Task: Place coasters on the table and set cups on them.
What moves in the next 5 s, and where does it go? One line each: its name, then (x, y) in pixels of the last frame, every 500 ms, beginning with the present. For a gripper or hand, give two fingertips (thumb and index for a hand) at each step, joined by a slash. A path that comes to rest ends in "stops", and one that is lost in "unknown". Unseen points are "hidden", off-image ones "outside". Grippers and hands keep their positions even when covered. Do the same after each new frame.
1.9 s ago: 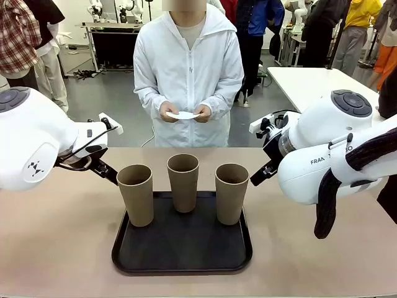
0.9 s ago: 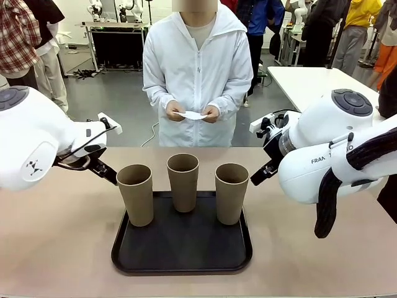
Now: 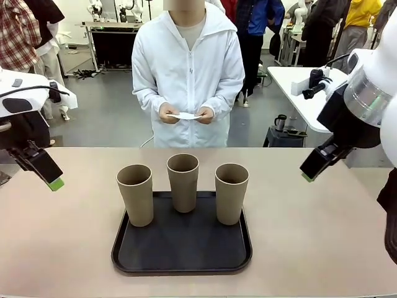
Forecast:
white paper coaster: (189, 116) (190, 117) (190, 117) (190, 118) (191, 121) (192, 124) (257, 147) (304, 173) (308, 174) stops
white paper coaster: (184, 116) (184, 117) (185, 117) (185, 118) (185, 121) (184, 125) (187, 119) (183, 119) (181, 120) (177, 121) (174, 123)
white paper coaster: (180, 116) (181, 117) (182, 117) (182, 118) (182, 121) (182, 124) (185, 118) (181, 119) (178, 119) (175, 121) (171, 122)
hand on the left: (178, 114)/(179, 119) (179, 115)/(179, 120) (179, 115)/(180, 119) (179, 116)/(180, 120) (179, 119)/(179, 123) (179, 122)/(178, 126) (181, 115)/(185, 121) (174, 115)/(181, 122) (172, 116)/(177, 122) (169, 118)/(175, 123) (166, 120)/(172, 125)
hand on the right: (197, 114)/(195, 119) (198, 115)/(197, 120) (199, 115)/(197, 120) (198, 116)/(196, 121) (199, 119)/(197, 123) (200, 121)/(198, 125) (261, 143)/(267, 145) (306, 168)/(313, 162) (311, 166)/(319, 165) (246, 144)/(248, 145) (181, 122)/(177, 126)
robot's left gripper: (58, 187)/(33, 168) (58, 185)/(33, 167) (42, 129)/(31, 137) (7, 137)/(14, 164) outside outside stops
robot's right gripper: (338, 155)/(307, 176) (334, 155)/(303, 172) (349, 143)/(339, 129) (362, 157)/(372, 125) (376, 170)/(382, 139) (373, 170)/(379, 138) (375, 170)/(380, 138) (375, 170)/(380, 138) (375, 170)/(380, 138) (375, 170)/(380, 138) (363, 160)/(360, 142)

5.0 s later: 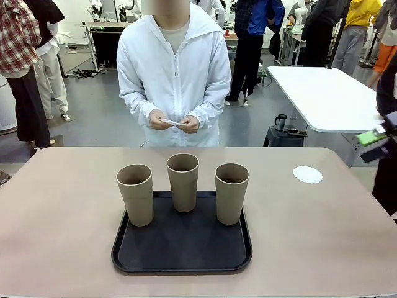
white paper coaster: (174, 123) (170, 124) (174, 124) (180, 125) (185, 125) (184, 125) stops
white paper coaster: (171, 122) (169, 123) (172, 124) (178, 124) (182, 125) (181, 124) stops
hand on the left: (166, 120)/(172, 125) (163, 120)/(169, 125) (168, 122)/(173, 126) (175, 122)/(178, 127) (180, 122)/(182, 127) (177, 122)/(180, 127) stops
hand on the right: (181, 122)/(177, 126) (178, 123)/(174, 127) (182, 123)/(178, 127) (188, 123)/(185, 128) (193, 123)/(192, 127) (191, 122)/(189, 127) stops
robot's right gripper: (363, 160)/(360, 142) (304, 150)/(298, 158) (282, 163)/(276, 178) (282, 160)/(276, 176) (283, 138)/(281, 156) (270, 162)/(274, 182) (259, 172)/(264, 192) (257, 174)/(262, 194) (256, 174)/(262, 194) (250, 176)/(257, 198) (240, 181)/(248, 203)

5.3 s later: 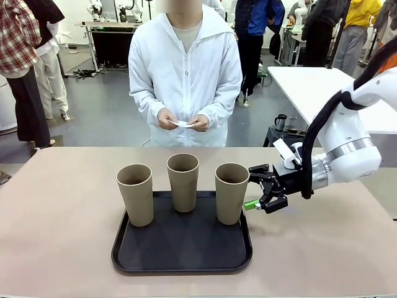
brown cup: (231, 193) (231, 193) (231, 191) (231, 182) (232, 161) (234, 138) (250, 132) (298, 116) (335, 108) (337, 109) (332, 116)
robot's right gripper: (236, 184)/(244, 206) (232, 187)/(240, 208) (223, 192)/(228, 206) (222, 190)/(228, 207) (228, 155)/(230, 171) (231, 140)/(230, 155) (236, 136)/(235, 151) (302, 112)/(300, 123) (333, 110)/(330, 119) (332, 111)/(329, 120) (328, 114)/(326, 124)

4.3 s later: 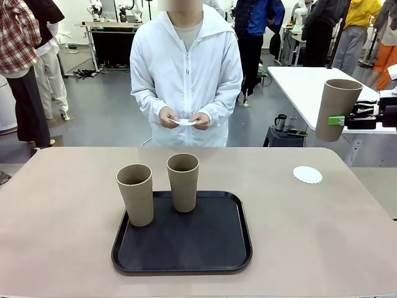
brown cup: (337, 109) (337, 109) (324, 127) (319, 137) (317, 143) (316, 147) (315, 150) (314, 152) stops
robot's right gripper: (332, 111)/(329, 120) (332, 111)/(329, 120) (319, 127)/(317, 138) (314, 137)/(314, 148) (312, 144)/(312, 154) (311, 147)/(312, 157) (310, 150)/(311, 160) (309, 151)/(310, 161) (308, 153)/(309, 162) (309, 154)/(311, 165) (316, 158)/(317, 169)

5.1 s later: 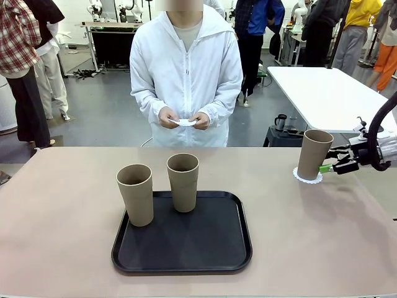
robot's right gripper: (318, 159)/(319, 170) (337, 161)/(333, 170) (357, 153)/(340, 163) (366, 133)/(341, 143) (371, 126)/(344, 135) (371, 126)/(345, 136) (371, 126)/(345, 136) outside/(383, 134) outside outside (395, 158)/outside

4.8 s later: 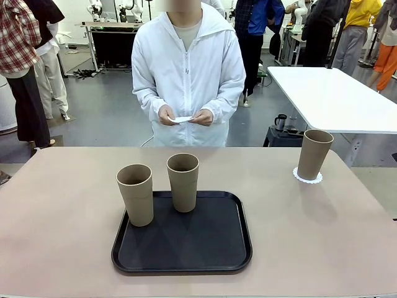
white paper coaster: (179, 120) (178, 117) (176, 114) (176, 116) (173, 120) (170, 123) (169, 124) (174, 122) (180, 122) stops
hand on the left: (174, 119)/(176, 124) (173, 116)/(176, 120) (171, 114)/(176, 117) (171, 115)/(175, 119) (169, 119)/(170, 124) (167, 122)/(166, 127) (166, 123)/(164, 128) (170, 122)/(169, 127) (176, 120)/(175, 125) stops
hand on the right: (193, 117)/(189, 121) (193, 135)/(193, 141) (194, 154)/(196, 161) (193, 146)/(197, 152) (182, 128)/(184, 133) (175, 123)/(175, 127) (174, 124)/(173, 128) (181, 122)/(179, 126) (189, 122)/(187, 126) stops
robot's right gripper: (395, 158)/outside (394, 158)/outside (395, 158)/outside (395, 158)/outside (395, 158)/outside (395, 158)/outside (395, 158)/outside outside (357, 112)/(357, 109) (299, 131)/(297, 138) (286, 136)/(286, 145)

